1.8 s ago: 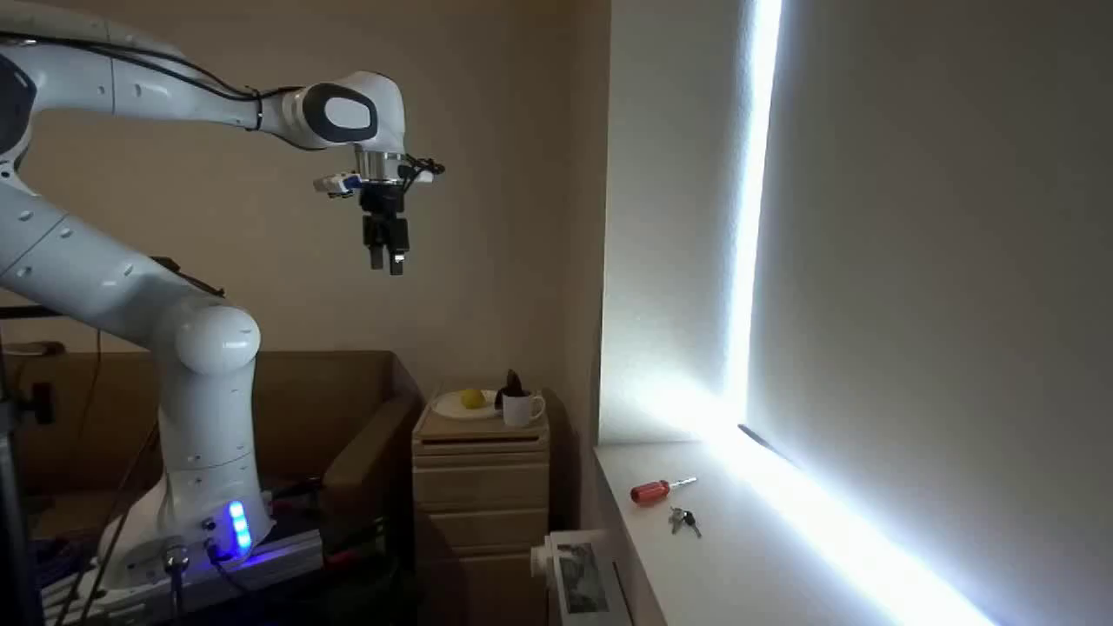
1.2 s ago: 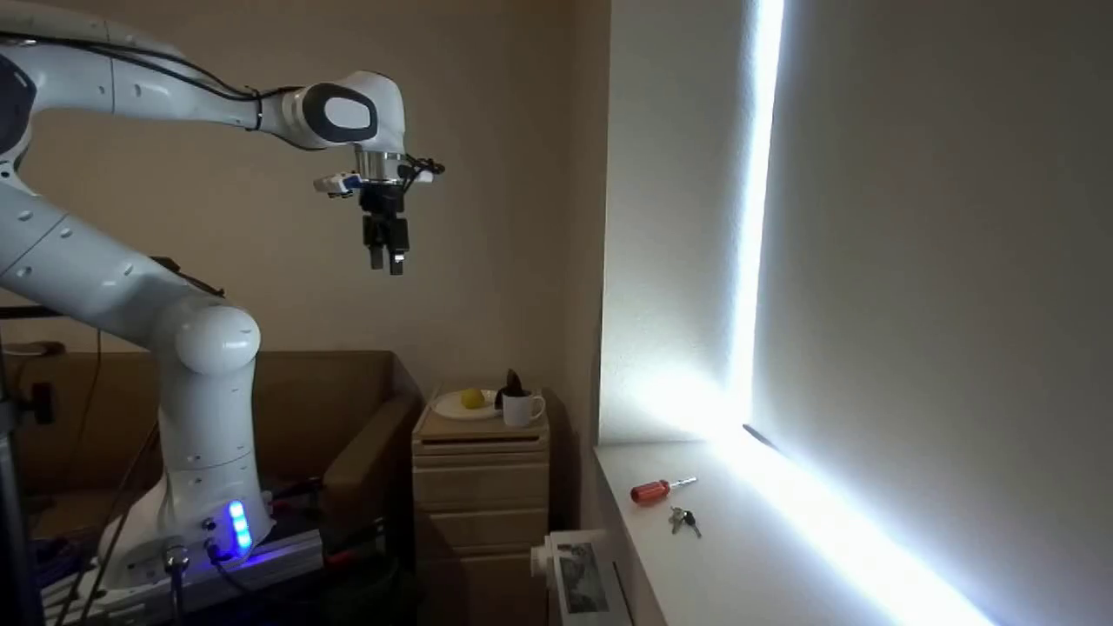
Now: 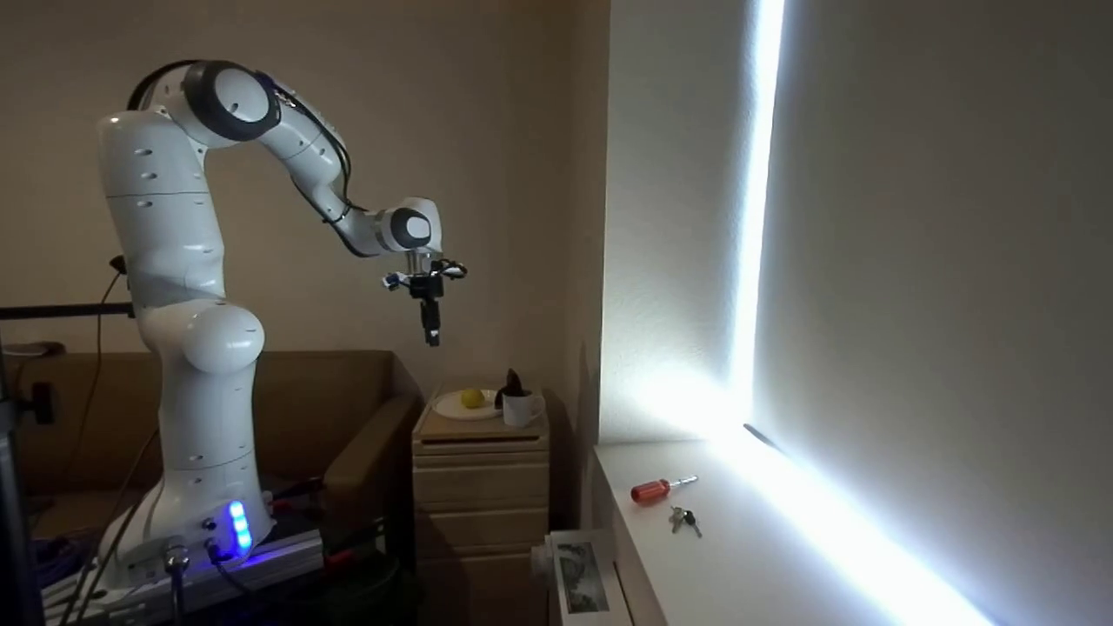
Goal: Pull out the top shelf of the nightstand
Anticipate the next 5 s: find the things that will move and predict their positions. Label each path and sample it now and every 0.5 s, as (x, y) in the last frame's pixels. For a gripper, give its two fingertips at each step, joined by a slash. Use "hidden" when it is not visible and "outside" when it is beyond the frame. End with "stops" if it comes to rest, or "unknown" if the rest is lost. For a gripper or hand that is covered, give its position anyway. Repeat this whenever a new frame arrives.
gripper: (437, 345)/(431, 343) (433, 352)/(429, 348) (443, 395)/(447, 380) (449, 404)/(453, 390) (450, 421)/(457, 408) (445, 433)/(453, 420) (452, 439)/(458, 426) (460, 454)/(464, 441) (459, 455)/(463, 441) stops

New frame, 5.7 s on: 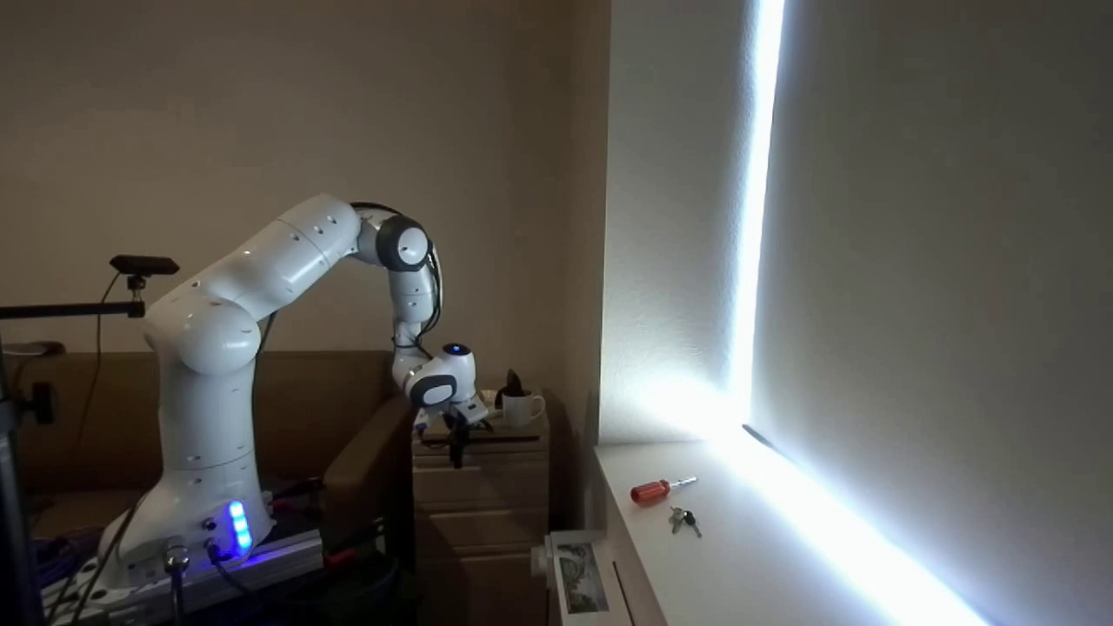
wooden nightstand drawer: (480, 442) (480, 443) (479, 447) (478, 451) (478, 454) (478, 454) (478, 454) (478, 454) (477, 457) (476, 460) (475, 466)
gripper: (460, 467)/(464, 446) (462, 469)/(464, 447) (462, 473)/(463, 453) (456, 482)/(460, 464) (451, 486)/(459, 467) (459, 476)/(467, 457) (461, 468)/(468, 448) (457, 477)/(464, 458) (452, 483)/(461, 464) (449, 491)/(459, 472) (445, 499)/(457, 481)

